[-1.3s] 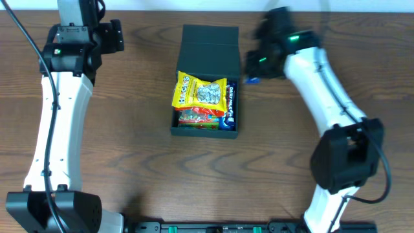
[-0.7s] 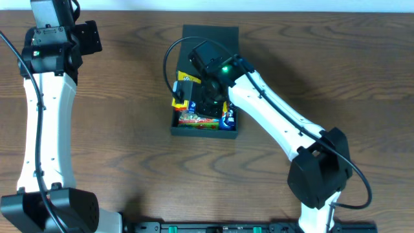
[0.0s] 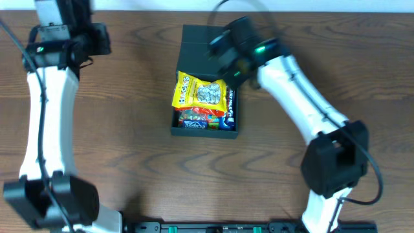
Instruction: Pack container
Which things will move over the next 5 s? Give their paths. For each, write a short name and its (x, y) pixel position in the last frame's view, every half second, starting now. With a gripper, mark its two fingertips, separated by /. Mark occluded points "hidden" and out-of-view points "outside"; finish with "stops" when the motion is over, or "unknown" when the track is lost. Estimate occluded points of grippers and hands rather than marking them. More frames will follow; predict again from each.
dark green box with hinged lid: (206, 82) (206, 82) (206, 82) (206, 82) (206, 77) (206, 70) (206, 84) (206, 102) stops
left gripper: (107, 50)/(105, 31) (144, 53)/(143, 49) (158, 57)/(158, 54) (173, 62)/(173, 59) (174, 56)/(175, 53) (171, 46)/(172, 42) (167, 54)/(167, 50) (165, 52)/(166, 49) (154, 51)/(155, 47) (150, 95)/(152, 90) (160, 154)/(163, 149)
right gripper: (228, 84)/(220, 71) (271, 64)/(272, 49) (258, 67)/(259, 57) (245, 70)/(246, 65) (242, 64)/(243, 57) (242, 55)/(243, 45) (247, 64)/(247, 51) (253, 68)/(252, 63) (278, 53)/(276, 48) (289, 111)/(288, 105) (273, 172)/(272, 166)

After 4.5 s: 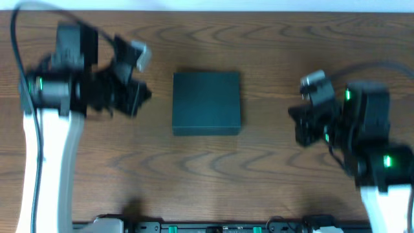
left gripper: (149, 98)/(151, 93) (161, 158)/(164, 153) (168, 159)/(169, 154) (152, 145)/(133, 143) (134, 130)/(87, 133) (133, 137)/(95, 142) (133, 136)/(96, 139) stops
right gripper: (290, 115)/(289, 109) (272, 176)/(271, 170) (267, 176)/(266, 170) (267, 176)/(266, 170) (267, 176)/(266, 170) (267, 176)/(266, 170) (267, 176)/(266, 170) (269, 172)/(276, 167) (271, 167)/(293, 160) (274, 162)/(307, 155) (274, 162)/(307, 155)

